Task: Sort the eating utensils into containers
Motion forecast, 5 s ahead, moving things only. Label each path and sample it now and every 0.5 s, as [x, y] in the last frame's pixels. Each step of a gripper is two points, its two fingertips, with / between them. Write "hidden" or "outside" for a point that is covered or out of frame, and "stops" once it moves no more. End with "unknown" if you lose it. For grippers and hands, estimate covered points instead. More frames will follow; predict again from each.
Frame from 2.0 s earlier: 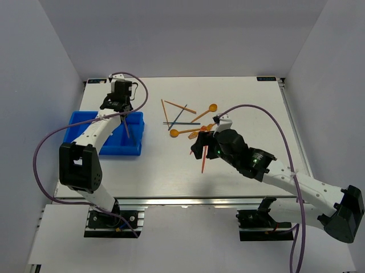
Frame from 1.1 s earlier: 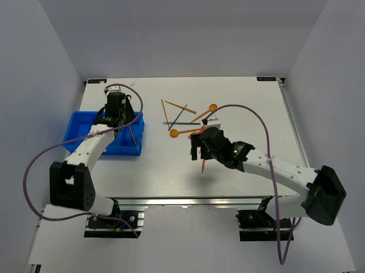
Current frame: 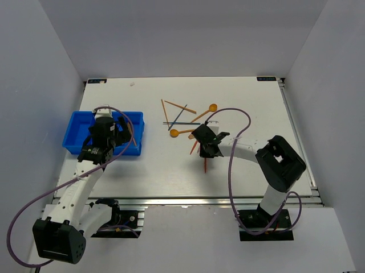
red-orange plastic knife: [205, 152] [207, 155] [195, 153] [179, 150] [133, 127] [130, 128] [130, 132] stops
orange plastic fork: [202, 137] [202, 137] [202, 137] [202, 137] [202, 137] [202, 137] [202, 137] [202, 137] [204, 139] [209, 143] [191, 151]
robot's left gripper: [109, 138]/[127, 132] [142, 138]/[157, 134] [176, 143]/[188, 139] [181, 136]/[181, 136] [125, 107]/[125, 107] [125, 113]/[125, 113] [125, 118]/[133, 116] [106, 122]/[125, 117] [109, 138]/[127, 132] [113, 137]/[131, 132] [169, 134]/[182, 131]
robot's right gripper: [205, 155]/[206, 155] [212, 158]/[212, 158] [193, 153]/[193, 153] [178, 151]/[186, 149] [188, 145]/[205, 142] [194, 149]/[211, 144] [195, 149]/[212, 145] [198, 144]/[207, 144] [203, 133]/[207, 134] [206, 135]/[206, 135] [191, 143]/[191, 143]

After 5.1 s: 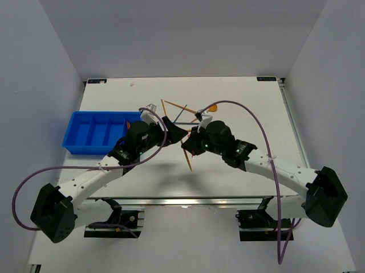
orange plastic fork: [185, 152] [160, 143] [127, 130] [114, 128] [115, 132] [116, 134] [116, 134] hidden [116, 134] stops
red-orange plastic fork: [198, 142] [198, 142] [198, 142] [198, 142] [198, 142] [198, 142] [200, 144] [199, 150] [178, 153] [132, 132] [107, 128]
robot's left gripper: [175, 134]/[186, 131] [176, 129]/[176, 129] [115, 105]/[115, 105] [112, 112]/[112, 112] [106, 115]/[115, 110] [97, 118]/[114, 109] [107, 136]/[124, 128] [154, 133]/[167, 129] [171, 131]/[173, 130] [120, 106]/[120, 106] [105, 111]/[105, 111]
robot's right gripper: [183, 145]/[183, 145] [172, 148]/[182, 143] [196, 137]/[211, 135] [199, 143]/[214, 140] [197, 143]/[213, 140] [198, 144]/[207, 143] [198, 141]/[198, 141] [192, 144]/[192, 144] [172, 149]/[172, 149] [182, 141]/[198, 138] [198, 143]/[215, 140]

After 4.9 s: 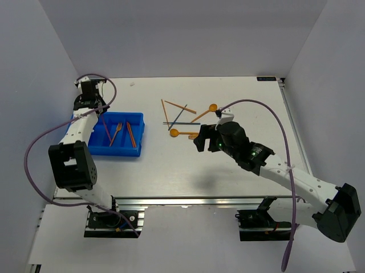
red-orange plastic fork: [106, 127] [108, 130] [112, 134] [112, 134] [112, 134] [112, 134] hidden hidden hidden [112, 134] [112, 134]
orange plastic fork: [206, 137] [206, 137] [206, 137] [206, 137] [206, 138] [204, 142] [186, 151] [169, 153] [152, 141] [116, 122] [115, 131]
robot's left gripper: [102, 109]/[102, 109] [108, 112]/[108, 112] [108, 114]/[118, 108] [100, 131]/[116, 122] [106, 133]/[122, 125] [106, 133]/[122, 125] [148, 139]/[159, 135] [159, 134]/[162, 132] [156, 125]/[156, 125] [107, 96]/[107, 96] [111, 114]/[111, 114]
robot's right gripper: [195, 140]/[211, 137] [198, 144]/[215, 141] [199, 142]/[216, 139] [196, 140]/[206, 129] [199, 142]/[204, 136] [201, 142]/[201, 141] [184, 149]/[184, 149] [166, 150]/[166, 150] [161, 149]/[174, 141] [191, 138]/[206, 132] [193, 144]/[207, 137]

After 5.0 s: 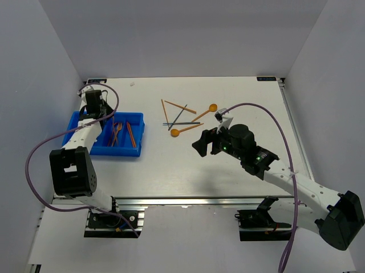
orange plastic spoon: [186, 130] [186, 130] [186, 130] [187, 130] [190, 132] [197, 145] [182, 151] [172, 153] [138, 127] [103, 120] [98, 129]
robot's left gripper: [110, 112]/[110, 112] [103, 120]/[114, 109] [97, 134]/[113, 124] [103, 139]/[120, 131] [104, 139]/[121, 131] [113, 138]/[129, 131] [156, 142]/[166, 136] [165, 137]/[167, 135] [133, 106]/[133, 106] [89, 106]/[89, 106] [90, 116]/[90, 116]
robot's right gripper: [193, 144]/[207, 137] [192, 143]/[206, 137] [190, 125]/[203, 126] [187, 124]/[196, 127] [193, 129]/[196, 130] [205, 144]/[205, 144] [179, 146]/[179, 146] [163, 144]/[163, 144] [175, 135]/[190, 130] [193, 142]/[207, 138] [191, 144]/[204, 139]

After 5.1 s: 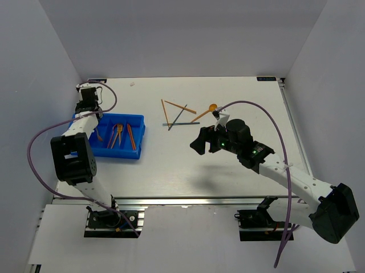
orange plastic spoon: [204, 113] hidden [204, 113] [204, 113] [204, 113] [202, 113] [202, 113] [202, 113] [205, 114] [217, 117] [194, 114]
robot's left gripper: [90, 116]/[90, 116] [74, 105]/[92, 96] [118, 104]/[136, 101] [191, 101]/[202, 107] [208, 111]/[214, 115] [206, 113]/[212, 118] [206, 110]/[213, 117] [201, 104]/[208, 109] [206, 113]/[208, 115] [220, 119]/[220, 119] [220, 99]/[220, 99]
robot's right gripper: [191, 144]/[204, 139] [185, 132]/[201, 130] [192, 130]/[209, 132] [220, 138]/[235, 143] [223, 143]/[239, 146] [222, 143]/[238, 146] [221, 143]/[237, 146] [220, 144]/[236, 147] [220, 142]/[235, 144] [221, 140]/[237, 142] [225, 139]/[240, 141]

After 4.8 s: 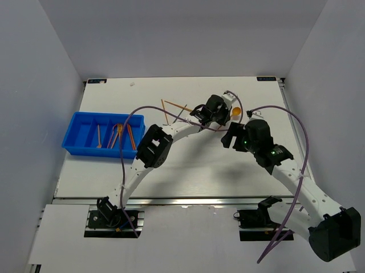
orange plastic spoon: [228, 119] [148, 108] [97, 109] [96, 120] hidden hidden hidden [100, 134] stops
pair of dark blue chopsticks: hidden hidden [182, 127] [182, 127] [182, 127] [182, 127] [182, 127] [182, 127] [182, 127] [182, 130] [181, 138]
robot's left gripper: [229, 118]/[229, 118] [175, 85]/[175, 85] [92, 108]/[92, 108] [95, 119]/[95, 119] [95, 125]/[95, 125] [94, 125]/[99, 124] [97, 110]/[114, 106] [152, 108]/[170, 104] [124, 124]/[143, 116] [121, 132]/[141, 128] [131, 133]/[149, 129]
robot's right gripper: [222, 139]/[238, 141] [226, 137]/[243, 139] [217, 139]/[232, 138] [215, 140]/[229, 137] [214, 141]/[227, 138] [214, 141]/[227, 138] [214, 140]/[229, 138] [213, 137]/[229, 135] [190, 126]/[198, 118] [185, 131]/[186, 129] [185, 143]/[185, 143]

